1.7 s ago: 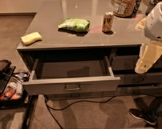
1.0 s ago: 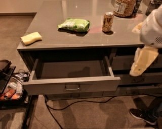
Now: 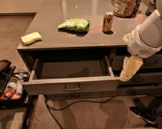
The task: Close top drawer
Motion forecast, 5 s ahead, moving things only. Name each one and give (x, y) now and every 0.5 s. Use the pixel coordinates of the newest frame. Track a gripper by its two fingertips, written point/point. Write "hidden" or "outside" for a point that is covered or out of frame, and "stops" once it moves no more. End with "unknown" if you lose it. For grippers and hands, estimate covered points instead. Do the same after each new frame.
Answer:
robot gripper with yellow fingers: (123, 39)/(121, 80) (117, 42)/(116, 82) (114, 45)/(114, 84) (112, 48)/(112, 87) (107, 51)/(107, 89) (103, 56)/(102, 93) (100, 62)/(98, 97) (97, 64)/(95, 99) (97, 63)/(95, 98) (90, 63)/(89, 95) (86, 63)/(86, 93)

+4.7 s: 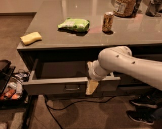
robot gripper with yellow fingers: (88, 63)/(87, 94) (85, 62)/(85, 92) (83, 62)/(83, 90) (81, 62)/(82, 89) (81, 62)/(83, 90) (81, 63)/(85, 91) (81, 62)/(84, 90) (82, 62)/(83, 89) (81, 60)/(83, 87) (80, 58)/(82, 85) (79, 58)/(80, 83)

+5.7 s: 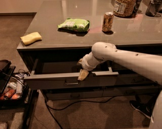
gray drawer with metal handle: (72, 72) (72, 69) (72, 68) (72, 69) (72, 70) (72, 71) (72, 71) (72, 70) (72, 69) (72, 68) (71, 66)
robot gripper with yellow fingers: (77, 63)/(79, 80) (77, 67)/(78, 75) (77, 65)/(77, 72) (77, 62)/(78, 76) (78, 60)/(78, 81) (78, 58)/(79, 84) (78, 58)/(78, 84) (79, 56)/(78, 82) (80, 56)/(78, 80) (81, 55)/(78, 79) (81, 54)/(77, 77)

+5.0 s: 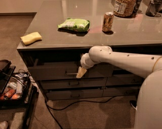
robot gripper with yellow fingers: (81, 54)/(77, 77) (81, 54)/(78, 78) (81, 53)/(78, 79) (82, 59)/(78, 84) (81, 58)/(77, 84) (80, 58)/(76, 84) (80, 58)/(76, 85) (82, 62)/(76, 88) (84, 66)/(76, 92) (80, 71)/(76, 86) (78, 76)/(77, 81)

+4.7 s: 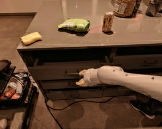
gray drawer with metal handle: (71, 66) (71, 66) (71, 66) (71, 65) (71, 64) (71, 64) (71, 63) (71, 62) stops
robot gripper with yellow fingers: (79, 74)/(76, 83) (78, 77)/(77, 80) (77, 75)/(77, 77) (76, 72)/(76, 74) (75, 70)/(75, 71) (75, 68)/(74, 70) (73, 66)/(73, 67) (73, 64)/(72, 65) (73, 63)/(72, 65) (73, 62)/(72, 67) (73, 61)/(71, 70)

